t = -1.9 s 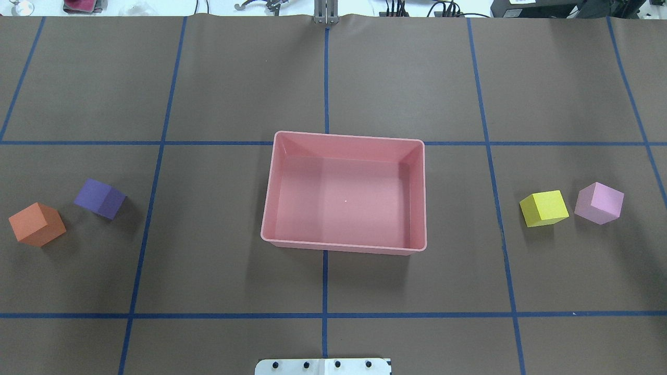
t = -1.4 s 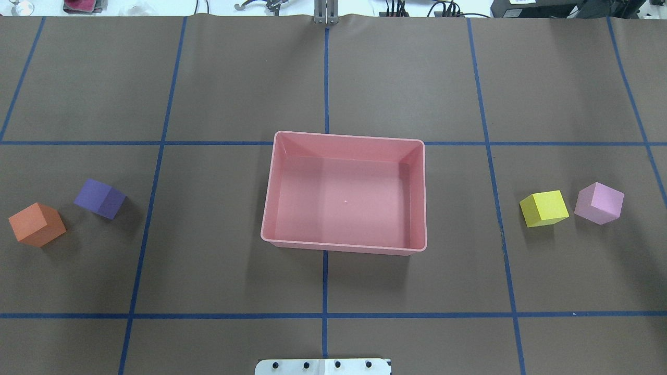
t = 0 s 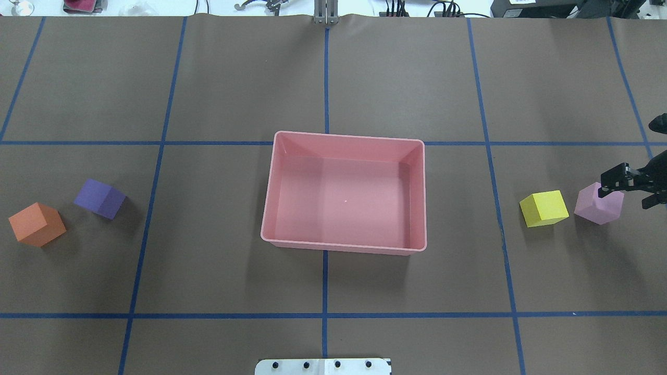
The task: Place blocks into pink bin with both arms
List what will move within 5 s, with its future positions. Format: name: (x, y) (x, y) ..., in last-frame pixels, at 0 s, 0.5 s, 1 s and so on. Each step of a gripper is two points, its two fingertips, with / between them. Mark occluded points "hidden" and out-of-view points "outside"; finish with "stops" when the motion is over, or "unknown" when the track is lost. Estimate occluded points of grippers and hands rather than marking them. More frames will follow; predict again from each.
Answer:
pink block: (599, 203) (604, 206) (608, 209) (594, 204) (511, 175) (433, 153) (396, 188) (383, 206) (387, 215) (391, 221) (391, 221)
yellow block: (544, 208) (544, 208) (544, 208) (544, 208) (536, 206) (528, 204) hidden hidden hidden hidden hidden
robot's left gripper: outside outside outside outside outside outside (33, 129)/(73, 135) (75, 160)/(110, 172) (74, 180)/(109, 191) (83, 187)/(117, 199) (87, 194)/(118, 206)
robot's right gripper: (600, 195)/(641, 205) (592, 202)/(632, 212) (588, 203)/(628, 213) (584, 197)/(609, 205) (520, 150)/(543, 162) (420, 141)/(442, 156) (382, 180)/(405, 193) (374, 199)/(397, 211) (367, 195)/(405, 213) (383, 175)/(421, 194) (442, 168)/(481, 181)

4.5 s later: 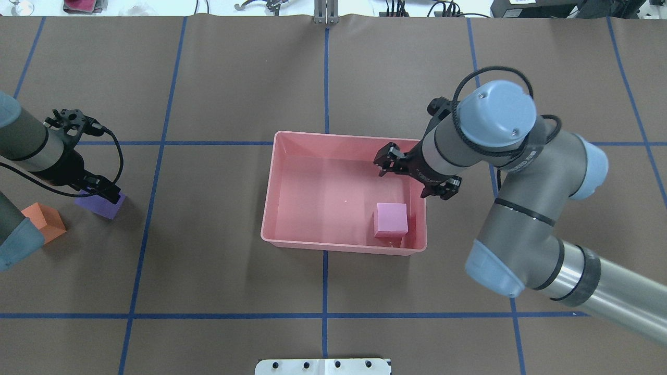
yellow block: hidden hidden (528, 204) (528, 204) (528, 204) (528, 204) (531, 206) (516, 196) (467, 161) (413, 160) (377, 179)
purple block: (100, 199) (111, 195) (121, 190) (147, 173) (184, 153) (214, 151) (226, 157) (259, 170) (290, 184) (301, 195) (309, 188)
robot's left gripper: (82, 187)/(116, 199) (87, 194)/(118, 206) (98, 196)/(120, 203) (134, 169)/(160, 175) (173, 144)/(202, 147) (201, 148)/(231, 149) (212, 155)/(242, 155) (245, 168)/(275, 167) (280, 183)/(307, 182) (284, 188)/(313, 187) (245, 155)/(288, 151)
robot's right gripper: (381, 177)/(419, 196) (440, 167)/(480, 180) (497, 186)/(538, 191) (533, 188)/(574, 196) (530, 181)/(569, 199) (517, 190)/(554, 211) (516, 198)/(549, 216) (505, 192)/(527, 204) (455, 151)/(477, 165) (405, 151)/(427, 167) (370, 170)/(391, 187)

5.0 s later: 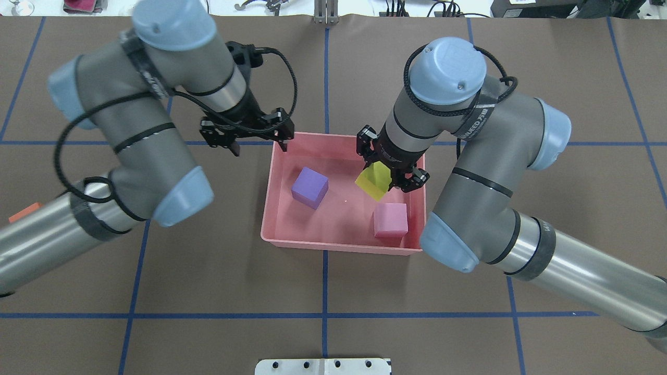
yellow block: (375, 180) (353, 206) (338, 221) stops
orange block: (38, 225) (38, 225) (38, 225) (38, 225) (38, 225) (38, 225) (38, 225) (40, 224) (92, 201) (179, 187) (273, 185)
robot's left gripper: (239, 153)/(282, 150) (104, 147)/(144, 157) (22, 153)/(54, 174) (1, 176)/(25, 201) (5, 184)/(27, 209) (23, 198)/(44, 222) (28, 208)/(49, 232) (31, 212)/(50, 235) (71, 200)/(89, 212) (188, 168)/(213, 171) (296, 183)/(325, 182)
robot's right gripper: (368, 171)/(389, 188) (343, 194)/(362, 211) (333, 210)/(363, 234) (348, 195)/(383, 221) (390, 155)/(427, 179) (426, 136)/(464, 157) (433, 134)/(472, 155) (442, 136)/(481, 156) (476, 139)/(517, 154) (513, 143)/(555, 154) (524, 147)/(566, 155)

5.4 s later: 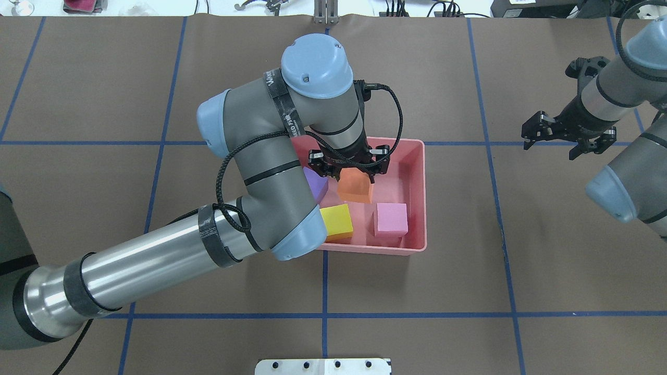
orange block: (355, 184) (356, 180) (360, 175) (366, 172) stops
robot's left gripper: (343, 180)/(371, 180) (342, 175)/(369, 174) (345, 172)/(372, 172) (342, 168)/(382, 167) (268, 165)/(310, 165) (125, 150)/(163, 159) outside/(27, 152) outside outside outside outside
robot's right gripper: (525, 148)/(567, 157) (525, 148)/(567, 156) (525, 148)/(567, 156) (526, 147)/(568, 156) (551, 135)/(593, 142) (608, 133)/(651, 137) (659, 144)/outside outside outside stops

